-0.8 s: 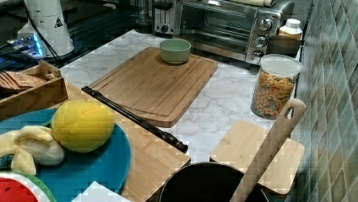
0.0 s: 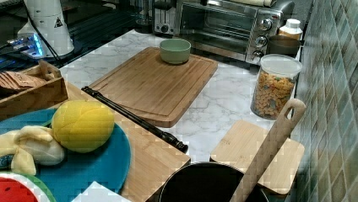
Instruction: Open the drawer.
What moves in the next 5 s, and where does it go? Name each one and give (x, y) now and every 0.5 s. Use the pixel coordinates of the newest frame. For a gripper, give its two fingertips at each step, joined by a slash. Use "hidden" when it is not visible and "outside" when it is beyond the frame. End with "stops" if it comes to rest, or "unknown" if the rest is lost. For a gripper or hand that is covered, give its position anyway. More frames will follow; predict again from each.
black robot gripper: outside (175, 42)/(201, 37) (166, 59)/(193, 52) (158, 76)/(186, 68) (148, 80)/(179, 73) (139, 82)/(172, 75) (128, 92)/(163, 84) (121, 100)/(158, 94) (118, 106)/(155, 106) (117, 112)/(153, 116) (121, 115)/(155, 119)

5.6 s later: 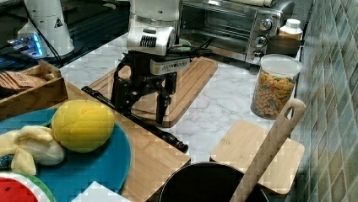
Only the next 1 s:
wooden drawer with black handle: (130, 122) (139, 116) (149, 110)
black robot gripper: (125, 119)/(159, 123) (139, 114)/(170, 118) (152, 110)/(182, 113)

